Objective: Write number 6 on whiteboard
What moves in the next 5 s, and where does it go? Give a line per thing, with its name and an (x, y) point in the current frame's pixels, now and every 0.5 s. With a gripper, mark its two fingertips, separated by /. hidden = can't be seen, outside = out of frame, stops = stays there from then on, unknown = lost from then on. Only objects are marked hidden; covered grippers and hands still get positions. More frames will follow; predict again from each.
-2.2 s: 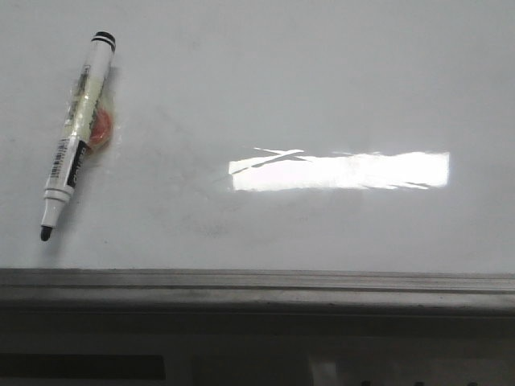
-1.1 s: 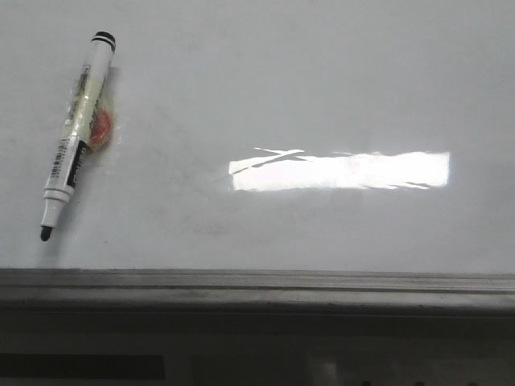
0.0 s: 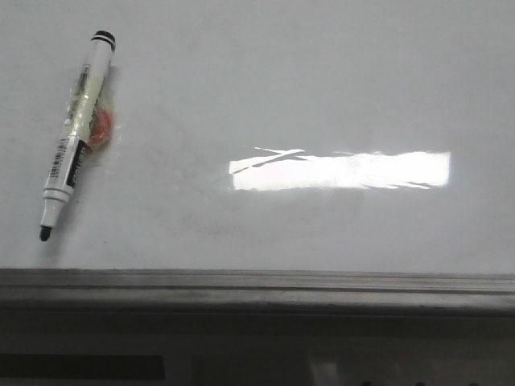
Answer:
white marker with taped red magnet: (78, 133) (78, 133) (78, 133) (78, 133) (83, 135) (110, 144) (152, 140) (187, 141) (211, 147) (216, 93) (216, 24)
left gripper: outside outside outside (30, 96)/(16, 81) (96, 168)/(77, 156) (113, 183)/(94, 163) (155, 188)/(132, 156) (184, 196)/(155, 150) (193, 209)/(157, 148) outside outside

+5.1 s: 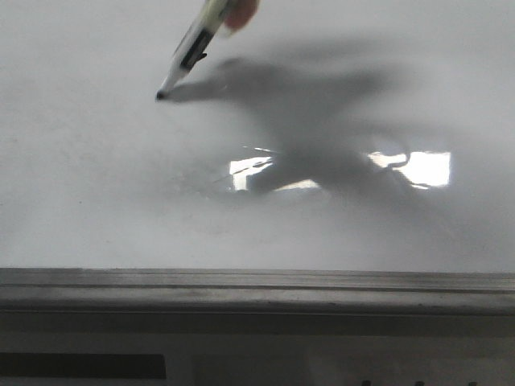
white marker with taped red magnet: (216, 10) (201, 56) (109, 53) (76, 79) (44, 106) (43, 132) (48, 131) stops
left gripper: outside outside (74, 114)/(36, 71) (70, 132)/(37, 104) (65, 151)/(38, 137) (85, 137)/(55, 125) (42, 39)/(10, 28) outside outside outside outside
right gripper: outside (212, 6)/(240, 14) (167, 0)/(133, 0) (189, 18)/(97, 2) (211, 35)/(62, 4) (216, 43)/(58, 11) (189, 47)/(125, 39) outside outside outside outside

